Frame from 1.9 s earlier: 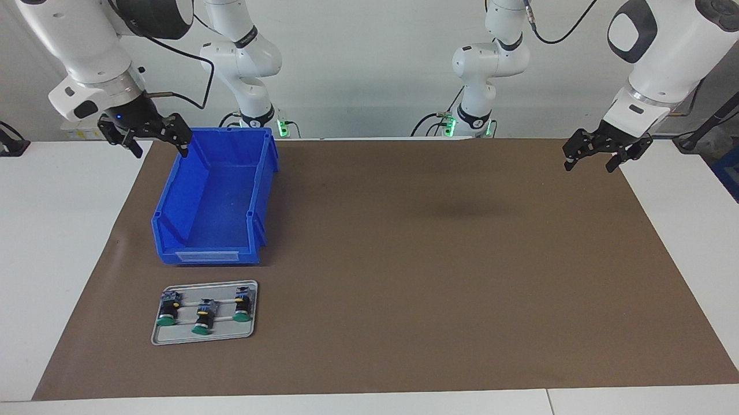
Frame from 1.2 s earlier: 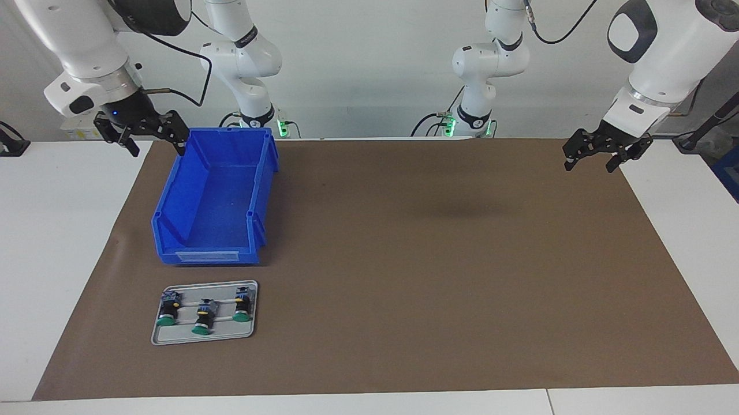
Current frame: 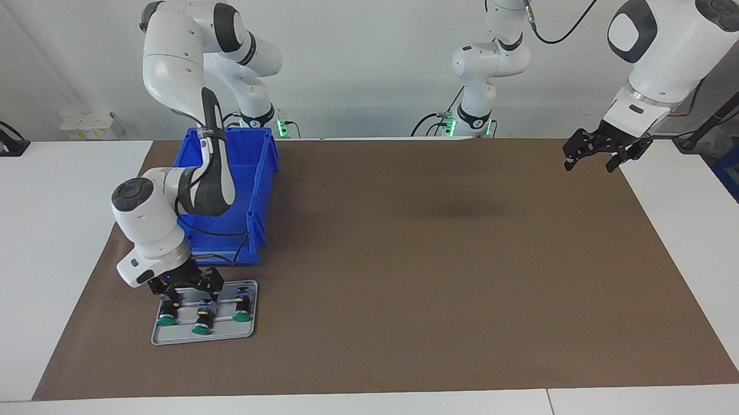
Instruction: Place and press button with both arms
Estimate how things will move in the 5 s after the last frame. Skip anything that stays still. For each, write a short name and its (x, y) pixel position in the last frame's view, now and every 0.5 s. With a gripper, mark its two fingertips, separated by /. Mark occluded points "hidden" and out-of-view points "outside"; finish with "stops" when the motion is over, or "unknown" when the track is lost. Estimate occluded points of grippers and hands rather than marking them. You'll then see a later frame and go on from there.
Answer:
green-capped push button: (204, 317) (204, 317) (202, 316) (185, 305) (212, 273) (301, 246) (375, 238) (402, 237) (419, 236) stops
robot's left gripper: (570, 167)/(609, 168) (570, 167)/(609, 168) (570, 167)/(609, 168) (570, 167)/(609, 168) (570, 167)/(609, 168) (570, 167)/(609, 168) (570, 167)/(609, 168) (570, 167)/(609, 168) (570, 167)/(609, 168) (563, 167)/(603, 170) (527, 167)/(564, 181)
robot's right gripper: (177, 299)/(213, 298) (188, 315)/(223, 313) (196, 317)/(209, 316) (177, 300)/(190, 303) (214, 265)/(222, 273) (308, 239)/(311, 250) (376, 234)/(378, 243) (411, 235)/(413, 244) (420, 233)/(423, 241) (418, 231)/(423, 246) (410, 220)/(424, 242)

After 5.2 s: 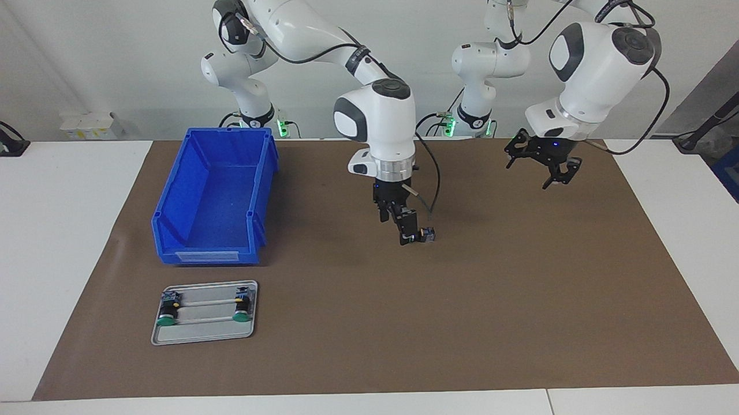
robot's left gripper: (512, 167)/(545, 185) (459, 180)/(483, 204) (435, 199)/(455, 223) (416, 211)/(433, 235) (410, 216)/(425, 240) (410, 223)/(425, 247) (408, 226)/(422, 250) (402, 225)/(415, 249) stops
robot's right gripper: (386, 222)/(404, 243) (279, 222)/(307, 241) (174, 204)/(210, 217) (141, 172)/(181, 180) (144, 146)/(186, 152) (149, 146)/(190, 151) (162, 148)/(205, 151) (154, 146)/(197, 150) stops

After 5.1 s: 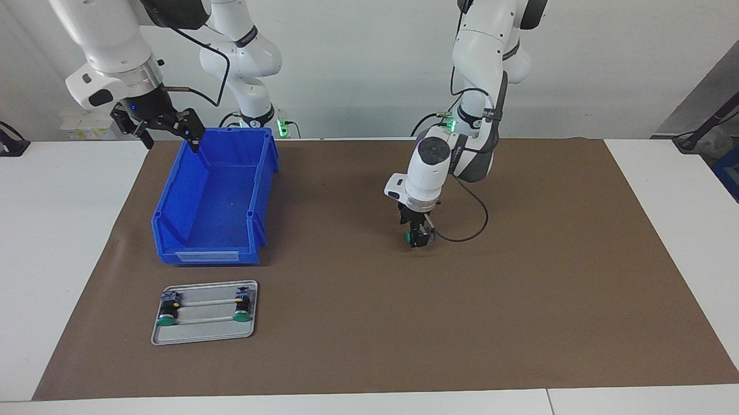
green-capped push button: (420, 235) (420, 235) (422, 235) (439, 238) (473, 241) (479, 236) (484, 230) (489, 225) (475, 231) (460, 235) (457, 227)
robot's left gripper: (403, 224)/(414, 245) (406, 229)/(412, 242) (410, 233)/(415, 243) (423, 237)/(430, 247) (458, 237)/(468, 248) (487, 232)/(495, 244) (489, 223)/(497, 236) (476, 220)/(483, 233) (456, 226)/(463, 238) (448, 232)/(455, 243) (445, 221)/(451, 233)

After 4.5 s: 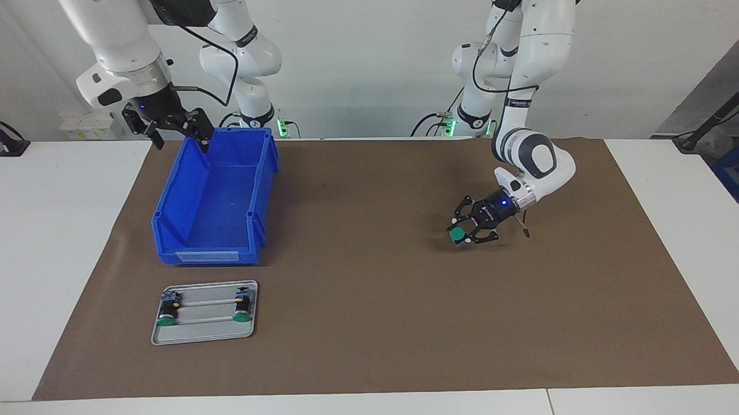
green-capped push button: (461, 236) (457, 227) (453, 218) (436, 218) (424, 222) (422, 223) (419, 223) (416, 220) (417, 222) stops
robot's left gripper: (448, 232)/(456, 244) (444, 222)/(451, 234) (449, 208)/(455, 220) (424, 204)/(429, 216) (418, 214)/(423, 227) (416, 215)/(420, 227) (412, 213)/(416, 224) (410, 211)/(414, 222) (410, 213)/(414, 224) (411, 209)/(419, 231) (413, 210)/(422, 234)

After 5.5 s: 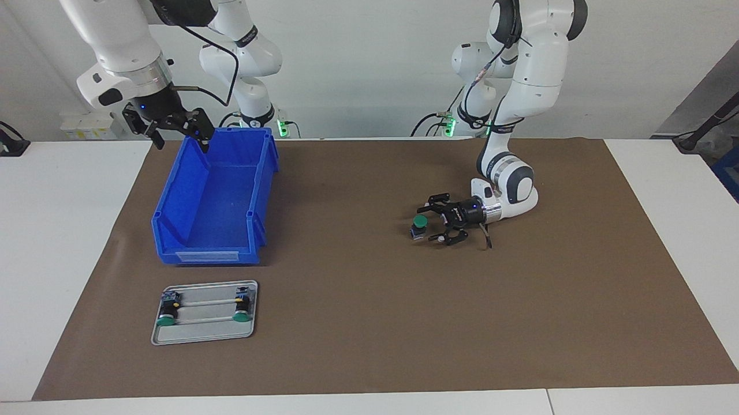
robot's left gripper: (419, 213)/(430, 239) (437, 214)/(449, 241) (459, 199)/(466, 233) (471, 194)/(476, 228) (456, 197)/(472, 227) (407, 204)/(434, 224) (406, 209)/(426, 218) (420, 209)/(420, 209) (418, 213)/(418, 213) stops

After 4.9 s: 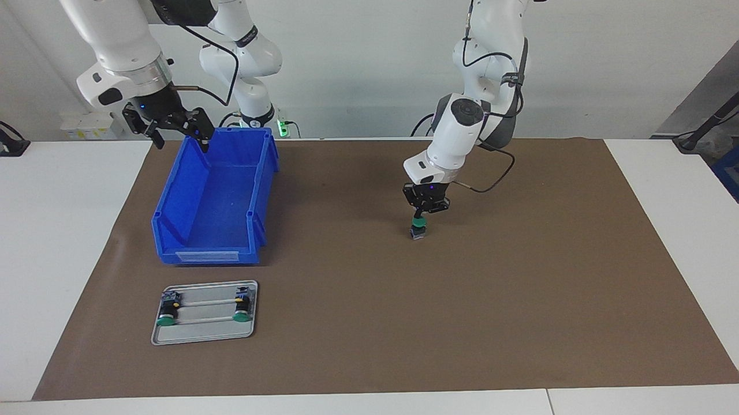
robot's left gripper: (416, 216)/(417, 216) (417, 216)/(418, 217) (435, 218)/(441, 220) (502, 225)/(527, 229) (542, 197)/(572, 200) (551, 182)/(585, 186) (553, 184)/(589, 187) (550, 183)/(589, 185) stops
robot's right gripper: (163, 145)/(204, 149) (163, 145)/(204, 149) (163, 145)/(204, 149) (163, 145)/(204, 149) (163, 145)/(204, 149) (173, 149)/(215, 151) (307, 180)/(345, 176) (398, 203)/(430, 194) (404, 229)/(433, 220) (413, 230)/(427, 226) (411, 230)/(423, 227)

